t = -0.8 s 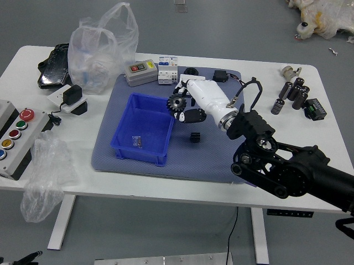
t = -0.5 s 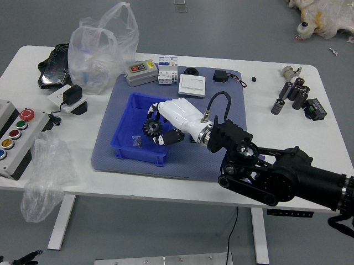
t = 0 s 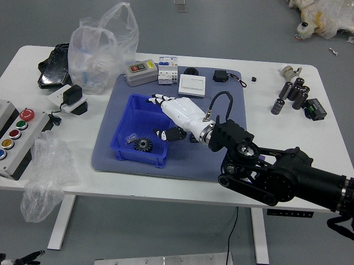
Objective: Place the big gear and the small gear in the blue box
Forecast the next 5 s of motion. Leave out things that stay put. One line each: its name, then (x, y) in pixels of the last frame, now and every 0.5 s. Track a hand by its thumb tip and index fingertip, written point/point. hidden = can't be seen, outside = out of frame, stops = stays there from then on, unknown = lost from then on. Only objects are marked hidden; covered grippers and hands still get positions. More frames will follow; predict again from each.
small black gear: (195, 137) (195, 137) (195, 137) (196, 142) (194, 122) (155, 117) (143, 141) (151, 153) stops
right robot hand: (155, 130)/(147, 100) (192, 125)/(194, 99) (192, 145)/(192, 119) (195, 149)/(192, 132) (192, 127)/(191, 114) (155, 125)/(150, 110) (145, 141)/(136, 117) (166, 107)/(166, 75) (226, 81)/(242, 58) (299, 68)/(309, 57) (321, 68)/(333, 51)
left robot hand: (44, 252)/(40, 263) (43, 256)/(39, 264) (43, 253)/(39, 264) (43, 252)/(39, 263) (42, 251)/(38, 263) (42, 250)/(38, 262) (41, 250)/(37, 262) (42, 251)/(38, 263) (43, 251)/(39, 263) (41, 251)/(37, 263) (38, 244)/(35, 256)

